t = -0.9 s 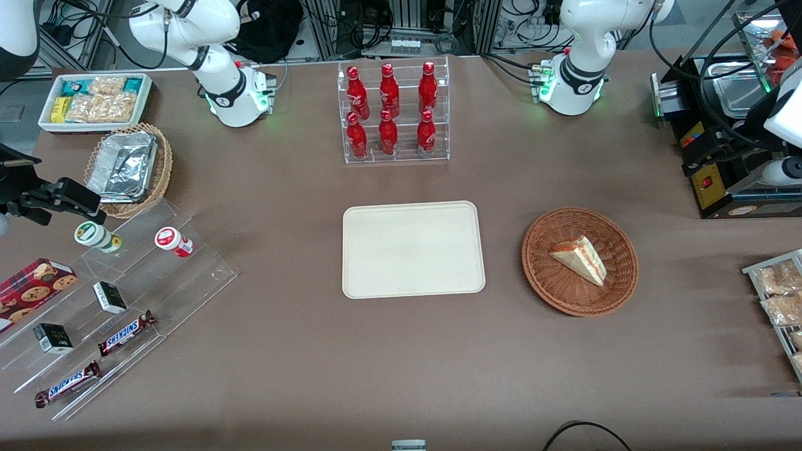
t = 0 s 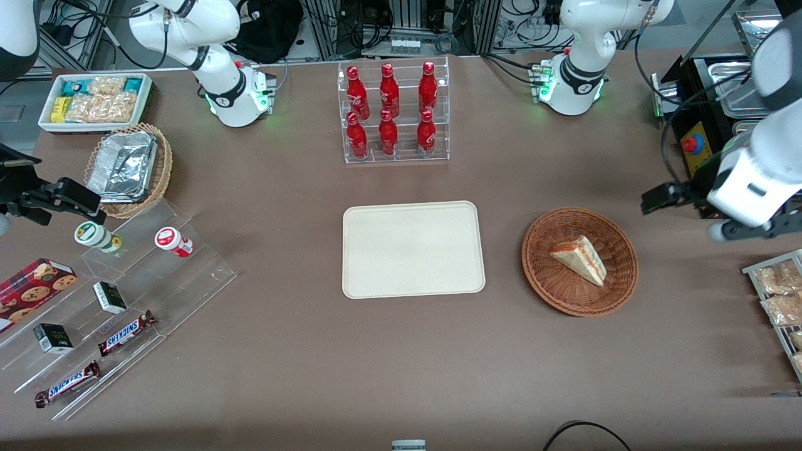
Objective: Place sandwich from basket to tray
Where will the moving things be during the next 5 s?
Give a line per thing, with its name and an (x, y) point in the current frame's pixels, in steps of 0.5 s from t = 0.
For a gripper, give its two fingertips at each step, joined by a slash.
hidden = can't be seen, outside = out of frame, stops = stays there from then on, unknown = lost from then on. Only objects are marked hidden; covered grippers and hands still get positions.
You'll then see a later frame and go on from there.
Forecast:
triangular sandwich: (580, 259) (580, 259) (580, 259) (580, 259) (580, 259) (580, 265) (584, 245) (528, 227) (457, 230) (417, 248) (408, 261)
gripper: (645, 210)/(692, 203) (598, 242)/(628, 225) (590, 243)/(610, 219) (579, 257)/(596, 233) (575, 261)/(589, 238) (576, 259)/(582, 250) (585, 237)/(589, 232) (519, 201)/(525, 198) (444, 201)/(449, 200) (406, 225)/(411, 225) (402, 239)/(408, 239)

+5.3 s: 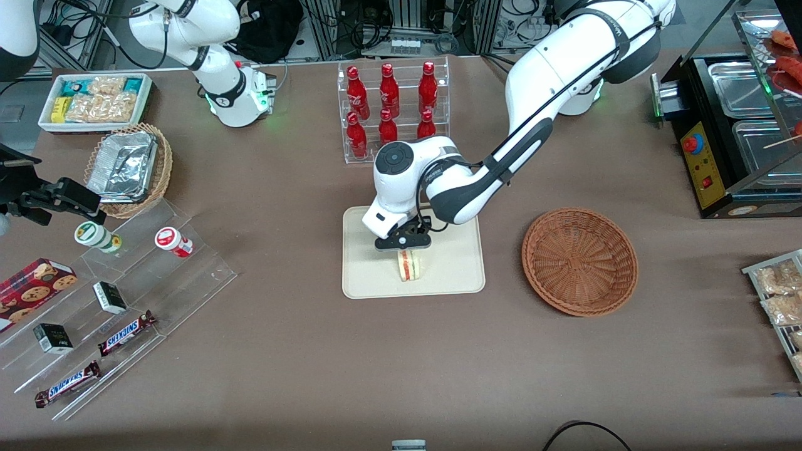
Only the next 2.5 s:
gripper: (394, 242)/(413, 240) (395, 245)/(431, 234) (459, 234)/(494, 210) (556, 208)/(595, 181) (637, 166)/(685, 146) (673, 148)/(728, 139)

